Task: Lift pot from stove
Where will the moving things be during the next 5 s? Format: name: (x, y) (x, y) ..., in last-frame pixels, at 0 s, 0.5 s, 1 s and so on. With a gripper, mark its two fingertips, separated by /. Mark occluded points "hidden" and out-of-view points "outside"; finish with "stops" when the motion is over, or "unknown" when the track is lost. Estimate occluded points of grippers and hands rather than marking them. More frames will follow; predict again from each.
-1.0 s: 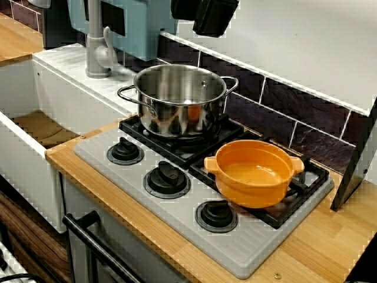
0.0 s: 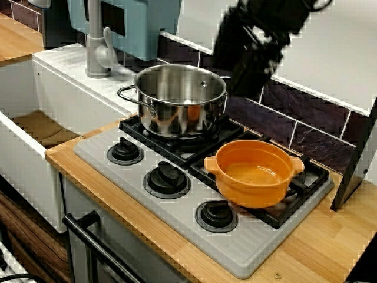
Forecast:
orange pot: (254, 173) (254, 173) (254, 173) (254, 173) (254, 173) (254, 173) (248, 171) (240, 168) (227, 155) (215, 136) (211, 100)
black robot gripper: (223, 68)/(243, 96) (237, 131)/(257, 161) (224, 139)/(249, 164) (233, 153)/(256, 182) (242, 166)/(266, 198) (250, 179)/(275, 215) (251, 183)/(269, 213) (251, 185)/(258, 206) (241, 171)/(247, 190) (231, 148)/(237, 168) (228, 110)/(233, 129)

